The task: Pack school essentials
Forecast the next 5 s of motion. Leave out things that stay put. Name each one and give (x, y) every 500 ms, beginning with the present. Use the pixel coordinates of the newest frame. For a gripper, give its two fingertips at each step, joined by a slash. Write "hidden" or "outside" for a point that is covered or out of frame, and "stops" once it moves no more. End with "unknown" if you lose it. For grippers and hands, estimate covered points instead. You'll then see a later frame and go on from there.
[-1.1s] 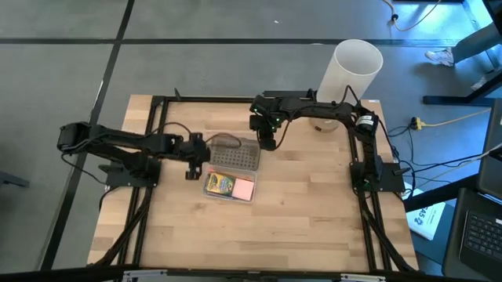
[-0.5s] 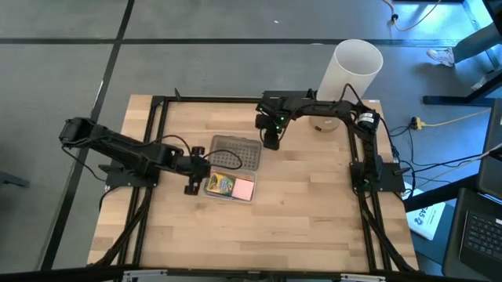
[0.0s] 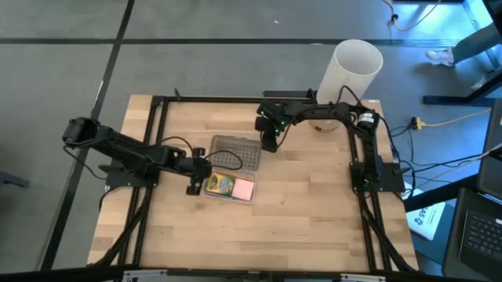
gray plastic pencil box: (232, 168) (232, 168) (229, 170) (225, 171) (225, 172) (224, 174) (223, 174) (223, 175) (222, 178) (221, 183) (220, 188)
pink sticky note pad: (243, 189) (243, 189) (239, 191) (234, 193) (234, 194) (233, 196) (233, 196) (232, 196) hidden hidden hidden
robot's left gripper: (209, 173)/(209, 177) (210, 174)/(210, 177) (209, 174)/(208, 177) (206, 171)/(206, 174) (206, 169)/(206, 172) (208, 167)/(208, 170) (204, 169)/(204, 173) (204, 169)/(204, 173) (200, 168)/(200, 171) (197, 172)/(198, 176) (200, 180)/(200, 184)
robot's right gripper: (262, 142)/(263, 136) (261, 146)/(262, 140) (258, 148)/(258, 142) (254, 150)/(253, 144) (248, 153)/(246, 147) (245, 155)/(243, 149) (245, 156)/(243, 149) (245, 156)/(243, 149) (243, 164)/(239, 157) (237, 184)/(233, 177) (229, 195)/(226, 187)

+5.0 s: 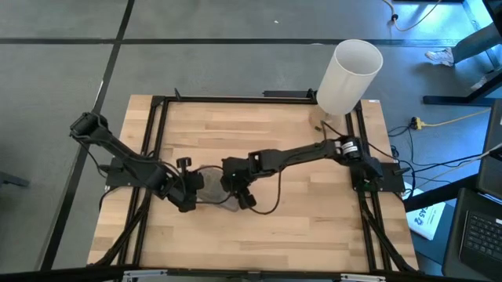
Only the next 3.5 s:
gray plastic pencil box: (220, 188) (222, 181) (224, 176) (226, 174) stops
robot's left gripper: (200, 180)/(200, 184) (202, 182)/(202, 186) (206, 174)/(206, 174) (194, 158)/(194, 158) (190, 153)/(190, 153) (192, 148)/(192, 148) (195, 148)/(195, 148) (199, 151)/(199, 151)
robot's right gripper: (229, 196)/(226, 188) (231, 194)/(229, 186) (244, 174)/(244, 173) (255, 162)/(255, 162) (277, 148)/(277, 148) (303, 142)/(303, 142) (319, 143)/(319, 143) (322, 146)/(322, 146)

